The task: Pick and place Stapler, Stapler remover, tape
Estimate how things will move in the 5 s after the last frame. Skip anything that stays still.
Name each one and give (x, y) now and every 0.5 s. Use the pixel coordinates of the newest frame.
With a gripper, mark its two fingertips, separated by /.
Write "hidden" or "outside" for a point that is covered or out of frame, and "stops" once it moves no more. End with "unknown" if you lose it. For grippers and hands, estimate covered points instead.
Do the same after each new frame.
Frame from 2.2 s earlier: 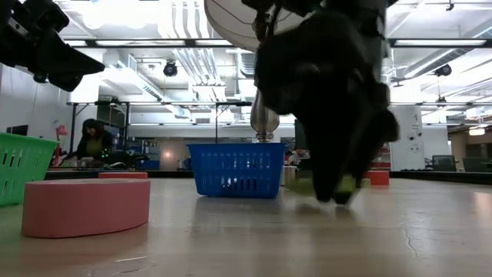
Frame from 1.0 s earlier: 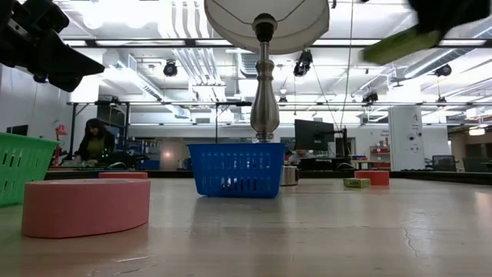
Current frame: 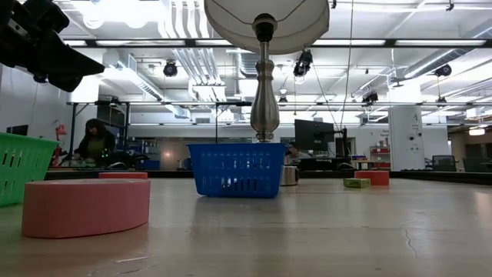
small yellow-green box: (357, 183) (357, 183) (357, 183) (357, 183) (357, 183) (357, 183) (357, 183) (357, 183) (356, 183) (353, 183) (356, 166)
robot's right gripper: outside outside outside outside (396, 102)/(427, 104) (356, 151)/(380, 153) (357, 159)/(372, 160) (346, 172)/(364, 172) (355, 194)/(368, 189) (352, 193)/(362, 190) (351, 169)/(363, 172)

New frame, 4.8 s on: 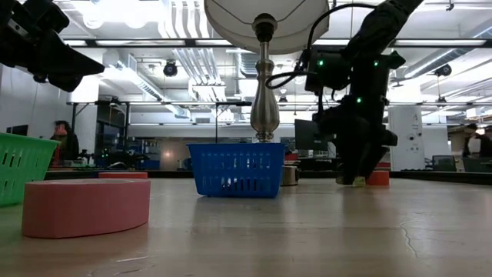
small yellow-green box: (351, 182) (364, 143) hidden hidden hidden hidden hidden hidden hidden hidden hidden
robot's right gripper: (349, 184)/(360, 184) (358, 143)/(374, 151) (425, 78)/(442, 101) outside outside outside outside outside outside (381, 122)/(420, 133) (370, 142)/(398, 148)

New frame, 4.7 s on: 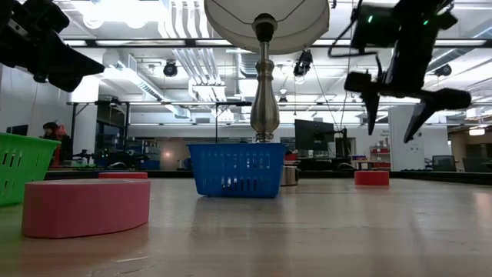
red tape roll: (372, 178) (371, 178) (371, 178) (372, 176) (364, 141) (350, 96) hidden hidden hidden hidden hidden
robot's left gripper: (101, 70)/(100, 70) (101, 71)/(100, 70) (101, 71)/(100, 70) (101, 70)/(100, 70) (107, 33)/(106, 31) outside outside outside outside outside outside
robot's right gripper: (372, 135)/(404, 142) (373, 154)/(401, 159) (375, 179)/(399, 181) (381, 180)/(384, 180) (384, 166)/(387, 167) (316, 53)/(319, 55) outside outside outside outside outside

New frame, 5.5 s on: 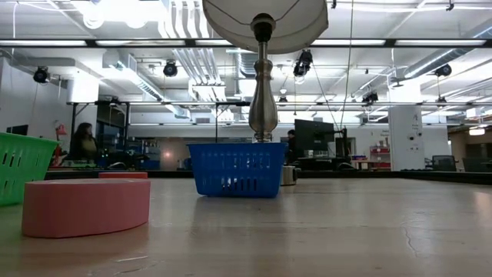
robot's left gripper: outside outside outside outside outside outside outside outside (119, 37)/outside (137, 115)/(121, 73) (138, 188)/(125, 170)
robot's right gripper: outside outside outside outside outside outside outside/(177, 32) (157, 79)/(194, 108) outside outside outside

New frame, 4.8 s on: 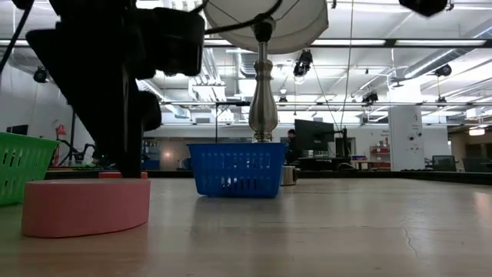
pink tape roll: (86, 208) (86, 208) (85, 204) (92, 148) (100, 93) (92, 44) (38, 28) hidden hidden hidden hidden
robot's left gripper: (139, 168)/(125, 144) (138, 198)/(126, 185) (133, 198)/(123, 192) (128, 195)/(126, 193) (138, 181)/(136, 179) (118, 56)/(115, 48) (52, 52)/(48, 47) (4, 125)/outside outside outside (82, 61)/(77, 43)
robot's right gripper: outside outside (399, 46)/(399, 46) (402, 52)/(402, 52) (404, 72)/(404, 72) stops

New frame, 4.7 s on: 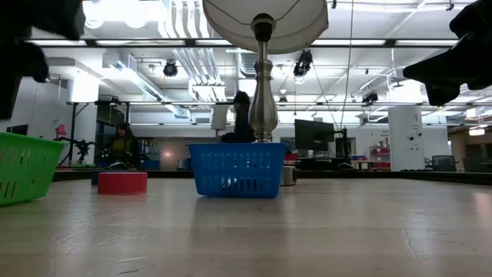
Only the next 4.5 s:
red tape roll: (122, 183) (122, 183) (122, 183) (122, 183) (120, 176) (110, 140) (66, 85) (2, 82) (2, 132) hidden
robot's left gripper: (4, 119)/outside (107, 62)/(111, 51) (134, 117)/(140, 112) (127, 161)/(133, 155) (130, 176)/(136, 172) (137, 165)/(138, 165) (82, 93)/(81, 88) outside outside outside

